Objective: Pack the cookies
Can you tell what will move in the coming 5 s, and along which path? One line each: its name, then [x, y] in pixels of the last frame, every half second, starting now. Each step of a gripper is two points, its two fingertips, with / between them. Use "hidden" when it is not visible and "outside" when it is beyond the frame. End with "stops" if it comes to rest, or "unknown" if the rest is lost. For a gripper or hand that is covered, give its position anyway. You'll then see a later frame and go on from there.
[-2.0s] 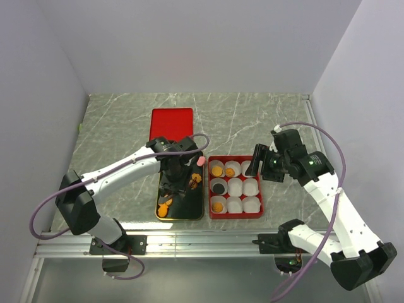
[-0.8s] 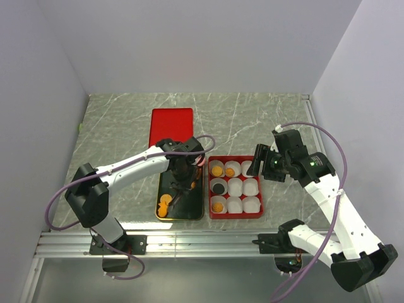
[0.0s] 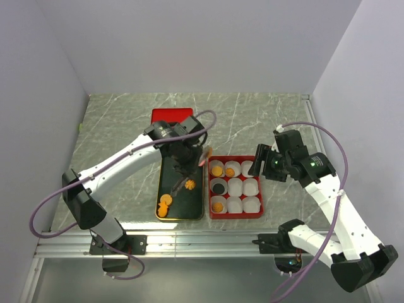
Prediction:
metal tongs: [191, 172] [212, 191] [213, 195] [214, 192] [187, 186] [178, 195] [178, 197] [179, 197] [184, 185] [193, 189] [198, 203]
orange leaf-shaped cookie: [208, 152] [231, 174] [230, 184] stops
orange flower-shaped cookie: [190, 184] [190, 184] [190, 184] [190, 184] hidden [190, 184] [190, 184] hidden hidden [214, 175] [221, 196]
robot's left gripper: [190, 177]/[195, 178] [210, 197]/[215, 199] [212, 201]/[218, 204] [210, 197]/[219, 202] [182, 188]/[193, 191] [170, 197]/[182, 200] [171, 200]/[183, 203] [175, 201]/[184, 204] [179, 192]/[187, 193] [191, 192]/[198, 195] [195, 209]/[201, 213]

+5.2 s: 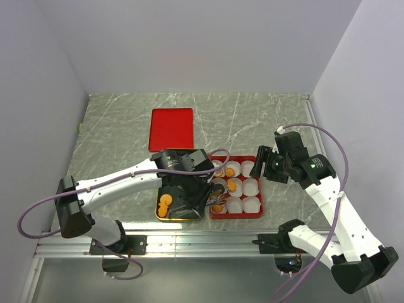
metal tongs: [198, 206] [198, 210] [191, 193] [182, 173] [185, 171] [187, 172] [187, 172] [185, 176] [180, 170] [191, 176] [211, 207]
pink round cookie: hidden hidden hidden [201, 161] [201, 161] [201, 161] [200, 160] [198, 158] [193, 149] [209, 152] [236, 187]
robot's left gripper: [195, 211]/[202, 215] [193, 212]/[203, 217] [186, 193]/[197, 198] [172, 179]/[184, 182] [178, 177]/[190, 181] [180, 178]/[191, 181] [184, 177]/[192, 179] [185, 183]/[190, 184] [178, 176]/[182, 177] [193, 182]/[197, 183] [213, 220]/[217, 222]

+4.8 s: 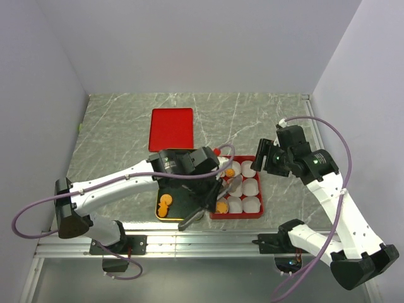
metal tongs: [210, 203] [214, 216] [214, 222] [212, 223] [203, 208] [160, 214] [149, 223] [151, 228] [151, 230] [152, 231] [167, 207]
pink round cookie: [235, 182] [237, 196] [236, 204] [236, 209] stops
orange fish-shaped cookie: [163, 210] [163, 210] [163, 210] [163, 210] [163, 210] [163, 210] [163, 210] [163, 210] [163, 210] [163, 210] [183, 188]
robot's left gripper: [211, 209]/[214, 211] [213, 228]/[217, 229] [215, 228]/[219, 230] [208, 229]/[215, 232] [201, 214]/[212, 218] [154, 220]/[167, 221] [143, 232]/[156, 231] [148, 231]/[161, 229] [147, 233]/[160, 232] [149, 237]/[159, 237] [164, 212]/[173, 213]
robot's right gripper: [252, 166]/[269, 170] [253, 171]/[269, 175] [252, 173]/[269, 176] [251, 173]/[268, 176] [251, 173]/[267, 176] [248, 174]/[264, 178] [243, 177]/[259, 180] stops

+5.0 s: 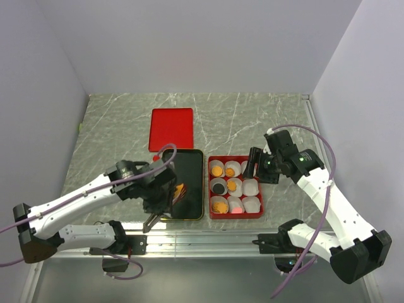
metal tongs: [164, 209] [211, 175] [229, 173] [235, 177] [235, 173] [194, 176] [168, 200] [154, 217] [155, 218] [158, 218] [171, 202]
orange fish-shaped cookie: [179, 190] [226, 157] [244, 160] [249, 165] [248, 174] stops
orange round cookie: hidden [166, 200] [166, 200] [166, 200] [166, 200] [166, 200] [166, 200] [166, 200] [166, 200] [168, 199] [182, 184]
robot's left gripper: [162, 215]/[172, 215] [209, 179]/[217, 180] [233, 180]/[241, 182] [234, 181]/[243, 183] [231, 175]/[242, 177] [193, 175]/[204, 176] [157, 214]/[167, 214] [152, 223]/[163, 223] [150, 224]/[162, 224] [152, 224]/[164, 224] [157, 221]/[166, 221]
robot's right gripper: [243, 177]/[258, 181] [251, 163]/[269, 167] [263, 167]/[285, 173] [263, 167]/[285, 173] [261, 168]/[282, 174] [256, 171]/[276, 177] [248, 170]/[267, 176] [246, 169]/[266, 177] stops

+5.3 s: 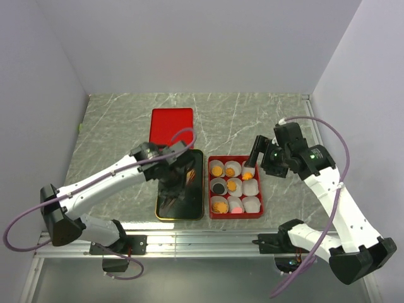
metal tongs: [178, 193] [207, 183] [233, 190] [235, 191] [234, 187] [195, 172] [140, 163] [129, 163] [130, 167] stops
orange round cookie: [190, 175] [222, 167] [250, 178] [251, 183] [249, 188] stops
robot's left gripper: [173, 198]/[183, 198] [216, 185]/[225, 187] [231, 194]/[240, 198] [230, 195]/[240, 199] [229, 193]/[240, 198] [183, 167]/[197, 168] [127, 167]/[142, 163] [126, 176]/[139, 172] [124, 178]/[143, 172] [122, 142]/[142, 134] [139, 136]/[154, 131]
robot's right gripper: [246, 165]/[266, 171] [261, 141]/[282, 151] [273, 154]/[295, 165] [271, 157]/[293, 168] [268, 156]/[289, 167] [266, 156]/[287, 166] [264, 159]/[285, 169] [265, 159]/[286, 168] [259, 158]/[281, 166] [256, 158]/[278, 166] [262, 164]/[284, 173]

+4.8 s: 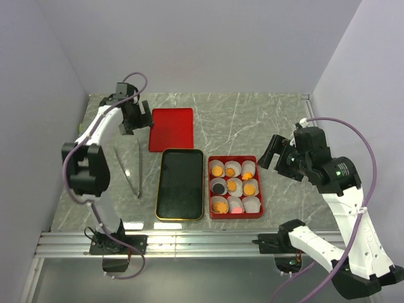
red square lid: [171, 129] [171, 129] [170, 129] [168, 106] [178, 95] [199, 103] [171, 99] [170, 106] [174, 117] [179, 116] [184, 114]
robot's left gripper: [134, 134]/[152, 128] [143, 137]/[153, 134] [150, 133]/[150, 133] [144, 124]/[144, 124] [152, 93]/[152, 93] [168, 104]/[168, 104] [138, 110]/[138, 110] [136, 115]/[136, 115] [141, 123]/[141, 123] [157, 127]/[157, 127] [145, 116]/[145, 116]
robot's right gripper: [259, 162]/[281, 170] [265, 166]/[287, 176] [266, 165]/[288, 175] [262, 152]/[284, 161] [235, 117]/[253, 128] [225, 116]/[233, 135] [227, 110]/[231, 134] [211, 124]/[221, 147] [195, 132]/[209, 153] [197, 129]/[210, 152] [205, 137]/[218, 160]

